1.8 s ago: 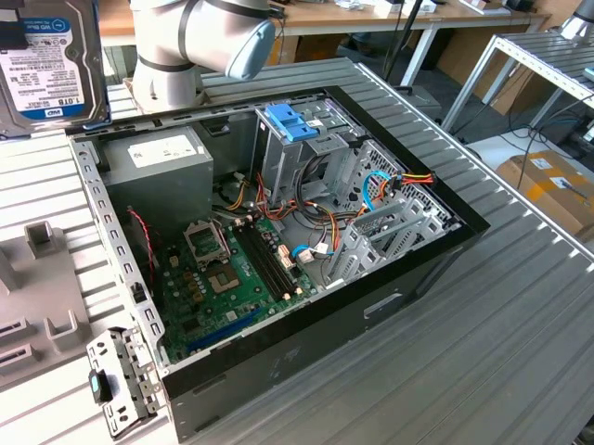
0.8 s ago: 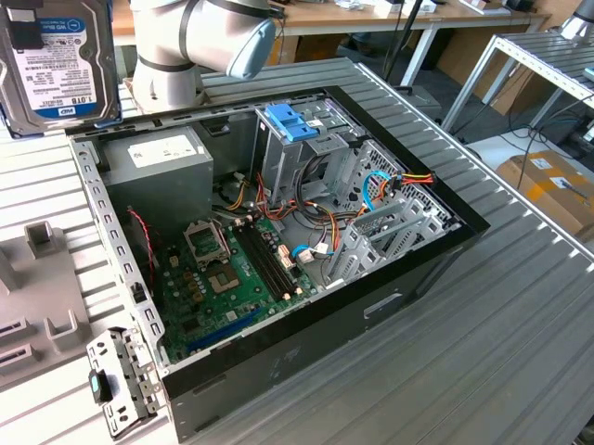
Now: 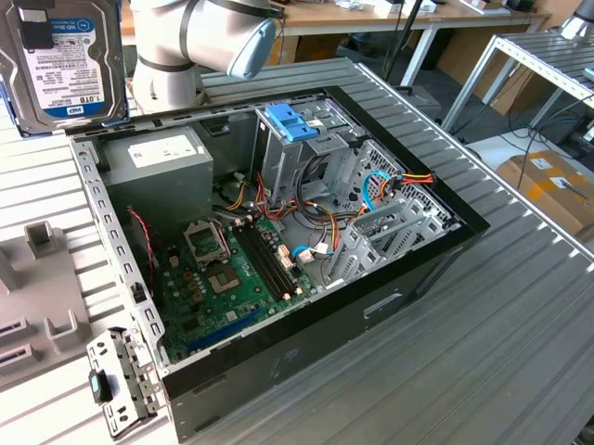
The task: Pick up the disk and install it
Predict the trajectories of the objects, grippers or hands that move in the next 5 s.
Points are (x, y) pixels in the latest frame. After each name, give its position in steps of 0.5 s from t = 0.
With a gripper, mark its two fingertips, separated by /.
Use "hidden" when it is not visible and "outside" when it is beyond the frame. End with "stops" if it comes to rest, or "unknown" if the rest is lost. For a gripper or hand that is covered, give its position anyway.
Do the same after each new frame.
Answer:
hard drive in blue caddy: (61, 58) (69, 58) (76, 58) (83, 57) (89, 56) (97, 56) (102, 55) (108, 54) (116, 54) (123, 54) (130, 53)
gripper: (36, 37)/(44, 53) (45, 37)/(53, 52) (52, 36)/(60, 51) (60, 36)/(68, 51) (67, 35)/(75, 50) (74, 35)/(82, 50) (79, 35)/(88, 50) (86, 35)/(94, 49) (94, 34)/(103, 49) (102, 34)/(111, 48) (108, 33)/(117, 48)

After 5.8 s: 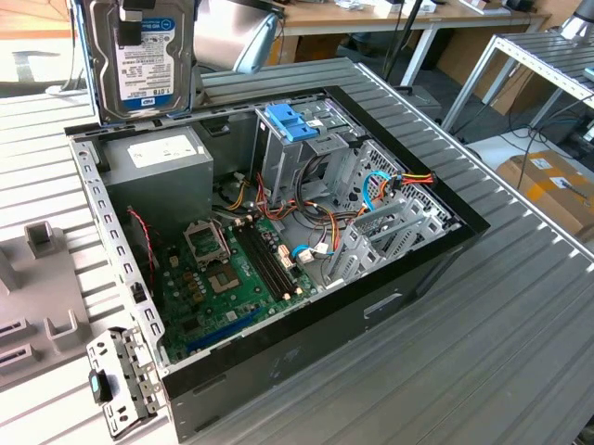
hard drive in blue caddy: (141, 52) (145, 52) (148, 53) (152, 53) (155, 54) (158, 56) (160, 59) (162, 61) (164, 64) (166, 67) (172, 75)
gripper: (121, 33)/(130, 47) (127, 33)/(137, 46) (132, 32)/(141, 46) (134, 33)/(144, 47) (136, 35)/(146, 49) (138, 37)/(148, 51) (140, 40)/(151, 54) (142, 42)/(152, 57) (144, 45)/(155, 60) (146, 48)/(156, 62) (154, 57)/(165, 73)

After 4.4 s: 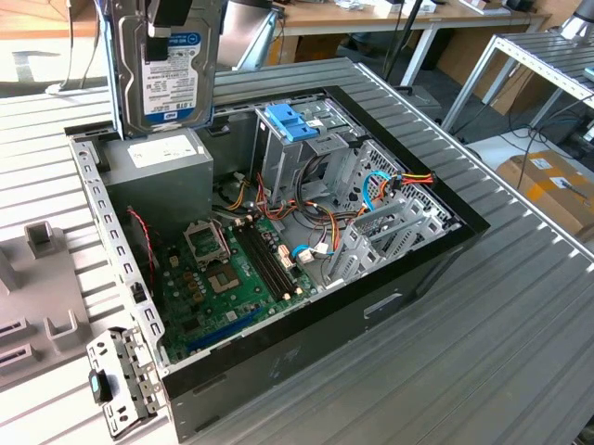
hard drive in blue caddy: (165, 66) (171, 73) (174, 77) (175, 79) (178, 80) (180, 82) (182, 84) (184, 86) (186, 87) stops
gripper: (146, 47)/(156, 62) (152, 55)/(163, 70) (156, 60)/(167, 75) (158, 62)/(169, 77) (160, 64)/(171, 79) (162, 66)/(173, 82) (164, 68)/(175, 84) (166, 70)/(178, 86) stops

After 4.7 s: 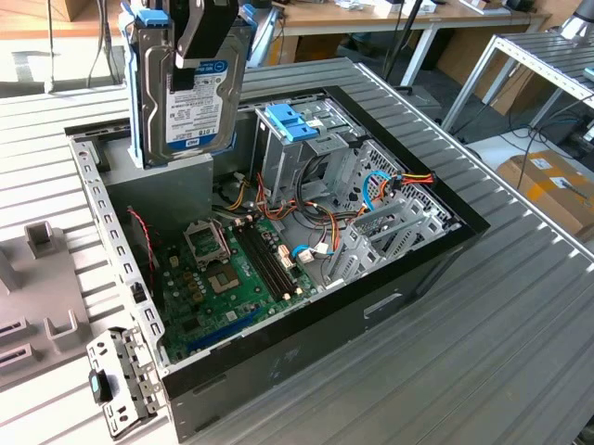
hard drive in blue caddy: (188, 89) (190, 90) (191, 91) (192, 92) (194, 93) (196, 96) (198, 98) (200, 101) (202, 103) (205, 106) (208, 110)
gripper: (170, 73)/(182, 90) (169, 72)/(181, 90) (172, 75)/(184, 93) (174, 78)/(186, 96) (176, 80)/(188, 98) (178, 83)/(190, 101) (180, 85)/(192, 104) (182, 88)/(195, 107) (184, 91)/(197, 110) (187, 94)/(200, 113) (190, 98)/(203, 118)

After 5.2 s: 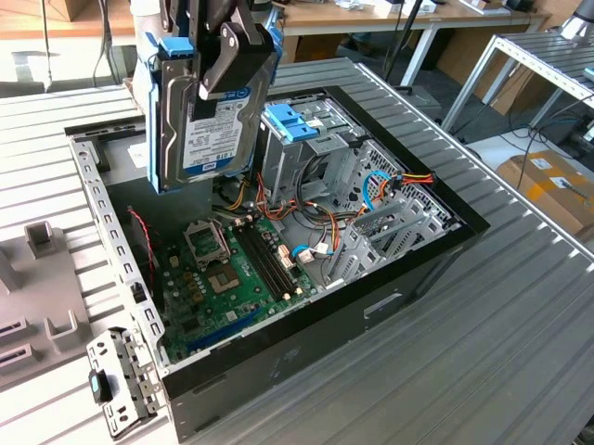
hard drive in blue caddy: (209, 110) (213, 118) (218, 124) (221, 130) (224, 132) (226, 136) (229, 141) (233, 146) (236, 150) (240, 156) (244, 162)
gripper: (191, 100)/(204, 120) (196, 107)/(210, 127) (199, 111)/(213, 132) (203, 117)/(218, 138) (206, 120)/(220, 141) (209, 124)/(223, 146) (212, 129)/(227, 151) (215, 133)/(230, 155) (219, 138)/(235, 161) (224, 145)/(240, 168) (229, 151)/(245, 175)

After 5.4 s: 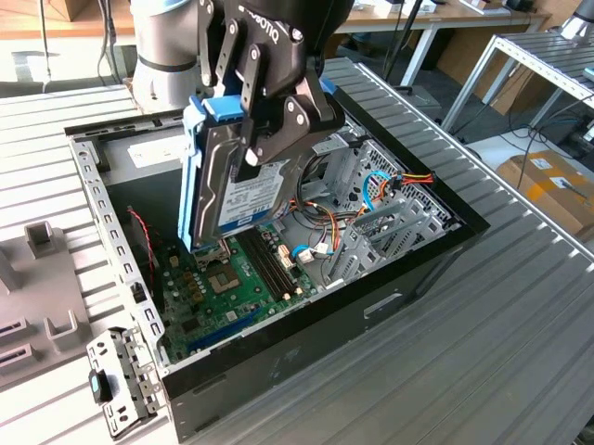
hard drive in blue caddy: (247, 166) (249, 169) (250, 170) (251, 169) (255, 168) (260, 166) (266, 165) (274, 163) (281, 162) (286, 160) (289, 159)
gripper: (231, 155)/(248, 179) (233, 157)/(249, 181) (233, 157)/(249, 181) (234, 157)/(250, 181) (238, 156)/(255, 179) (244, 154)/(261, 178) (249, 153)/(266, 176) (256, 151)/(272, 174) (263, 149)/(279, 172) (267, 148)/(284, 171) (274, 146)/(291, 168)

